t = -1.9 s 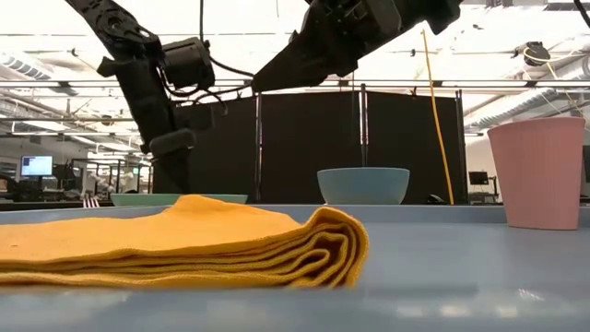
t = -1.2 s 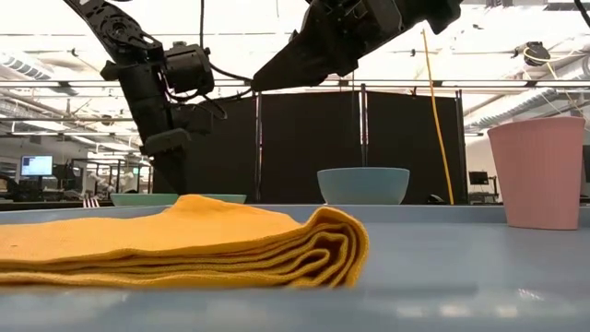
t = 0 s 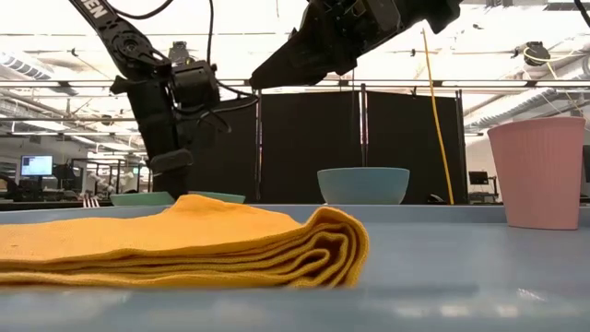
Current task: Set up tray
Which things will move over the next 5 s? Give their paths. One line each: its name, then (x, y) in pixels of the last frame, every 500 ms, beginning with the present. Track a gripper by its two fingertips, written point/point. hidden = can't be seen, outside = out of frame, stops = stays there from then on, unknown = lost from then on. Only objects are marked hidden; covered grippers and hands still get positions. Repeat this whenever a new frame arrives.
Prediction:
green plate: (177, 202) (178, 196) (186, 165) (206, 130) (228, 96) (262, 102) (352, 91) (433, 95) (473, 107) (498, 122) (522, 126)
robot's left gripper: (186, 209)/(186, 209) (189, 202)/(189, 203) (195, 157)/(195, 157) (197, 128)/(197, 128) (206, 55)/(206, 55) (227, 59)/(226, 59) (307, 54)/(306, 53) (375, 63)/(375, 63) (424, 47)/(424, 46) (437, 102)/(437, 102) (470, 112)/(471, 108)
robot's right gripper: (251, 79)/(250, 85) (251, 80)/(250, 85) (250, 78)/(249, 83) outside/(272, 10) outside outside outside outside outside outside outside

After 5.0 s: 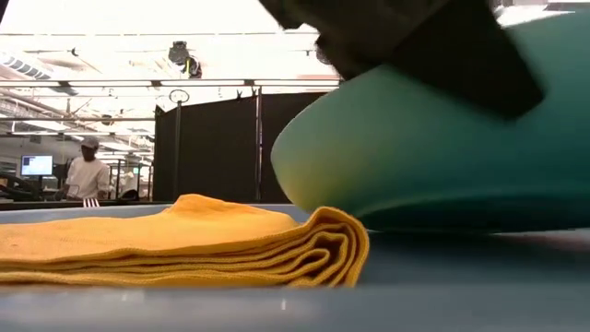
green plate: (522, 126) (546, 120) (525, 219) stops
robot's left gripper: (470, 112)/(471, 108) (508, 84)/(510, 78) (497, 96)/(505, 81) (474, 57)/(479, 39) outside outside outside outside (145, 4)/outside stops
robot's right gripper: outside outside outside outside outside outside (355, 59)/(353, 67) (358, 128)/(356, 129) (365, 144)/(363, 144) (367, 156)/(365, 155) (374, 175)/(372, 173)

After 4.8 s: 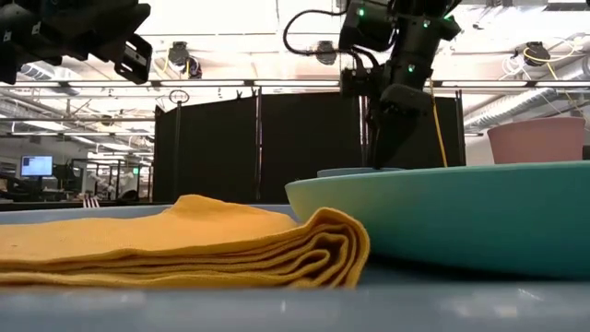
blue bowl: (363, 188) (366, 188) (369, 187) (368, 173) (367, 135) (375, 110) (409, 110) (466, 125) (517, 134) (541, 136) (553, 137)
robot's left gripper: (146, 7)/outside (147, 6)/outside (147, 8)/outside (147, 8)/outside (150, 11)/(140, 2) (152, 13)/(142, 4) (151, 18)/(142, 9) (154, 22)/(144, 13) (154, 24)/(144, 15) (156, 31)/(147, 22) (156, 36)/(147, 28)
robot's right gripper: (373, 168)/(371, 166) (372, 175)/(370, 173) (371, 179)/(371, 179) (368, 171)/(368, 171) (369, 114)/(369, 114) (373, 62)/(373, 62) (430, 78)/(430, 78) (488, 55)/(488, 55) outside outside outside

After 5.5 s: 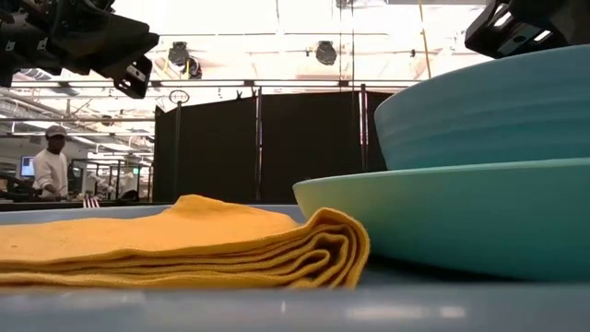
robot's left gripper: (156, 36)/(147, 28) (156, 36)/(147, 28) (161, 42)/(153, 34) outside (144, 5)/outside (181, 72)/(181, 63) (186, 111)/(189, 103) (184, 131)/(187, 127) (172, 134)/(181, 130) (134, 166)/(164, 159) (99, 171)/(130, 168)
robot's right gripper: outside outside/(573, 9) outside outside/(261, 1) (246, 13)/(248, 29) (260, 5)/(259, 23) (277, 58)/(280, 61) (250, 30)/(255, 35) (258, 41)/(262, 45) outside outside

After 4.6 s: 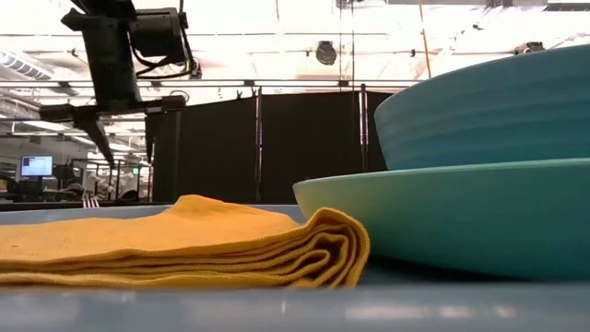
robot's left gripper: (119, 169)/(152, 163) (103, 173)/(131, 171) (86, 197)/(120, 194) (90, 208)/(119, 204) (94, 219)/(122, 214) (98, 218)/(110, 217) (103, 217)/(104, 217) (107, 214)/(107, 214) (97, 209)/(97, 209) (102, 208)/(121, 205) (93, 209)/(118, 206)

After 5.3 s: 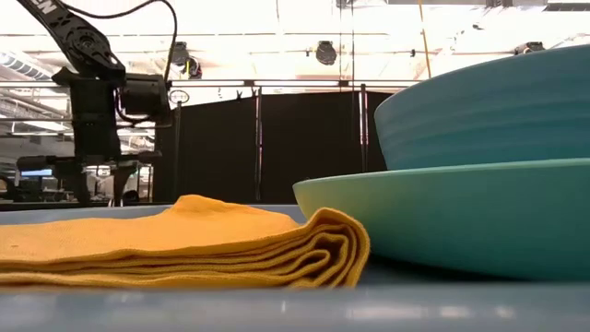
fork with orange handle: (104, 209) (104, 209) (104, 209) (105, 209) (105, 208) (111, 192) (116, 175) (132, 156) (136, 149) (114, 160) (98, 175)
robot's left gripper: (89, 216)/(114, 213) (88, 225)/(108, 224) (95, 224)/(97, 224) (102, 216)/(103, 216) (102, 216)/(103, 216) (121, 203)/(122, 203) (133, 179)/(134, 178) (155, 180)/(157, 179) (168, 150)/(170, 148) (166, 189)/(168, 188) (169, 191)/(171, 190)

